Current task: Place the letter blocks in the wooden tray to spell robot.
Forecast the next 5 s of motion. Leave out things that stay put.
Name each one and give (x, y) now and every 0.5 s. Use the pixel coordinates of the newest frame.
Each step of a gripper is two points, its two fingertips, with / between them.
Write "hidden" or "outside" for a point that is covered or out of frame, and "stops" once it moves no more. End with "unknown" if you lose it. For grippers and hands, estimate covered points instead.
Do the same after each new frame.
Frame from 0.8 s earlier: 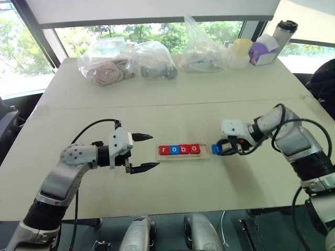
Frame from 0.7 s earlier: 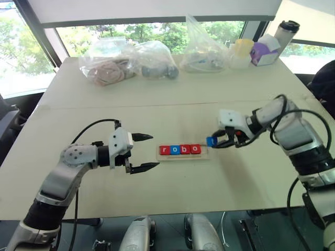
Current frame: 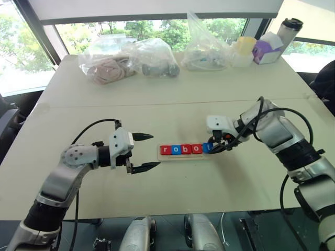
red letter r block: (165, 150) (166, 150) (166, 151) (168, 155) stops
right gripper: (207, 143)/(208, 153) (206, 143)/(207, 153) (205, 143)/(206, 153) (204, 137)/(207, 156) (207, 131)/(209, 151) (211, 127)/(213, 146) (210, 128)/(213, 149) (208, 128)/(210, 148) (204, 128)/(206, 149) (207, 125)/(209, 146) (211, 122)/(212, 143)

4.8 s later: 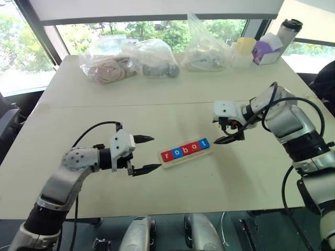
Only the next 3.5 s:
right gripper: (212, 122)/(213, 143) (210, 122)/(211, 143) (209, 122)/(209, 142) (207, 123)/(208, 143) (209, 123)/(209, 142) (213, 122)/(213, 142) (219, 121)/(220, 141) (224, 120)/(224, 141)

